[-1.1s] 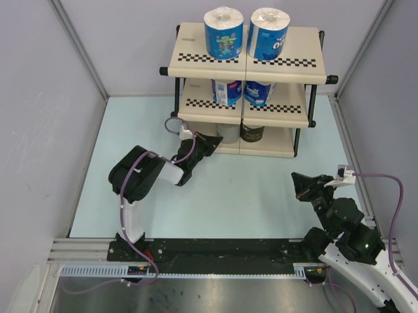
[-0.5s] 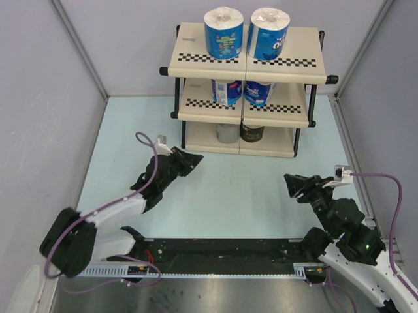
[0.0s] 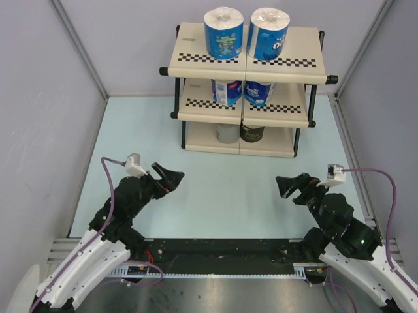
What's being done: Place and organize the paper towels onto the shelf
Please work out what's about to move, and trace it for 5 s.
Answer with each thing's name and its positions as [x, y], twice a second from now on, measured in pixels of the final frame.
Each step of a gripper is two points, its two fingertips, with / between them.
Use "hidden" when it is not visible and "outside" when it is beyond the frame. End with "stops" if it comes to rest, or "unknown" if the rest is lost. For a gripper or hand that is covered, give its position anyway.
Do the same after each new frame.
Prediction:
robot's left gripper: [168, 181]/[182, 173] [151, 190]/[169, 181] [123, 123]/[144, 119] [145, 61]/[173, 61] [168, 18]/[195, 17] [168, 23]/[191, 19] [182, 23]/[203, 22] [189, 24]/[211, 24] [155, 32]/[179, 27] [128, 114]/[150, 109] [124, 176]/[144, 168]
robot's right gripper: [278, 177]/[296, 181] [283, 179]/[299, 190] [302, 150]/[320, 158] [301, 66]/[332, 73] [310, 32]/[339, 41] [299, 30]/[326, 37] [295, 39]/[321, 45] [295, 41]/[321, 46] [307, 38]/[334, 45] [312, 92]/[338, 98] [297, 157]/[317, 163]

